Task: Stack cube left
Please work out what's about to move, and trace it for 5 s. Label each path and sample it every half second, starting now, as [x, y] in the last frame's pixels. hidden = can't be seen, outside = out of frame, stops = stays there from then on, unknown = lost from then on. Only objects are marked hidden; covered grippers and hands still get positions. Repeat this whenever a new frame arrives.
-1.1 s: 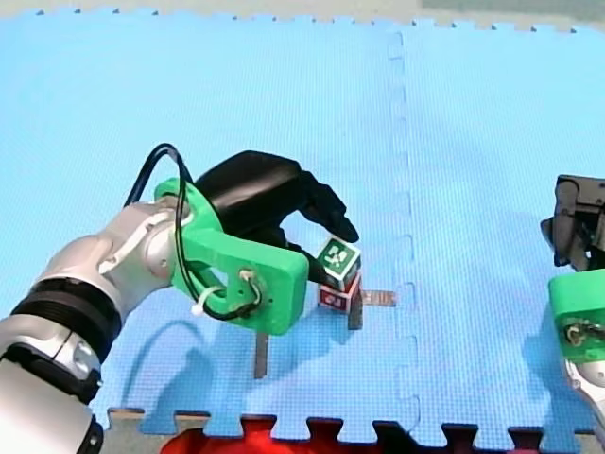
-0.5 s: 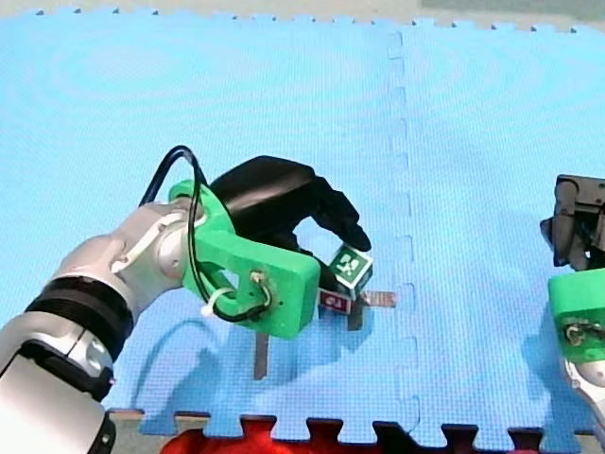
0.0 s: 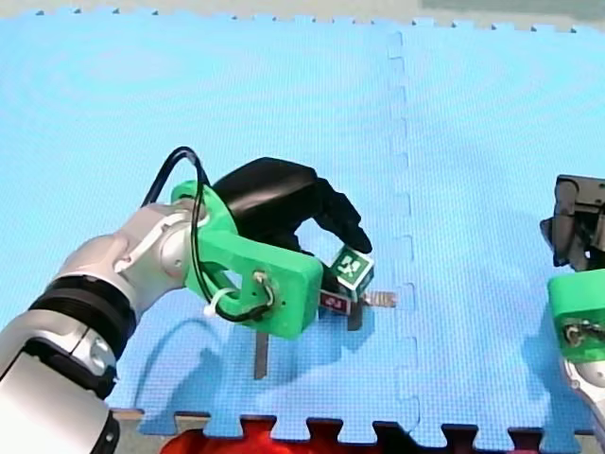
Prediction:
green cube: [353, 272] [354, 274] [351, 269] [345, 257] [340, 254] [338, 258] [338, 261] [336, 262] [336, 262] [340, 264] [347, 268]
robot's left hand: [309, 270] [311, 271] [308, 266] [304, 255] [297, 254] [296, 257] [295, 261] [293, 260] [293, 259] [297, 261] [307, 265]

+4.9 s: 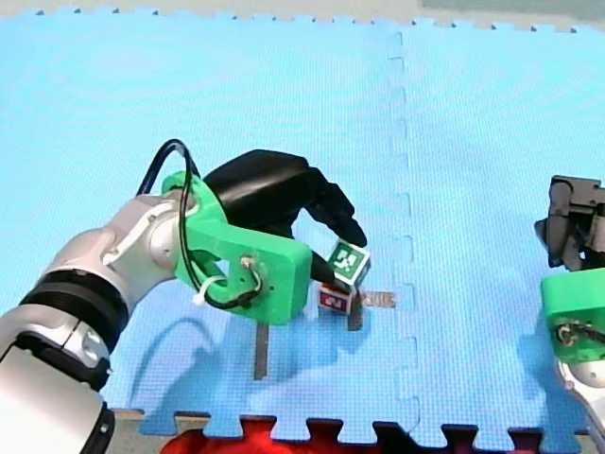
green cube: [348, 266] [345, 279] [344, 279] stops
robot's left hand: [305, 264] [310, 264] [310, 263] [311, 259] [306, 252] [334, 250] [325, 253] [289, 234] [170, 196] [183, 210] [200, 200]
robot's right hand: [528, 208] [530, 210] [532, 211] [532, 212] [532, 212] [533, 213] [530, 222] [531, 231] [538, 242] [558, 238] [563, 235]

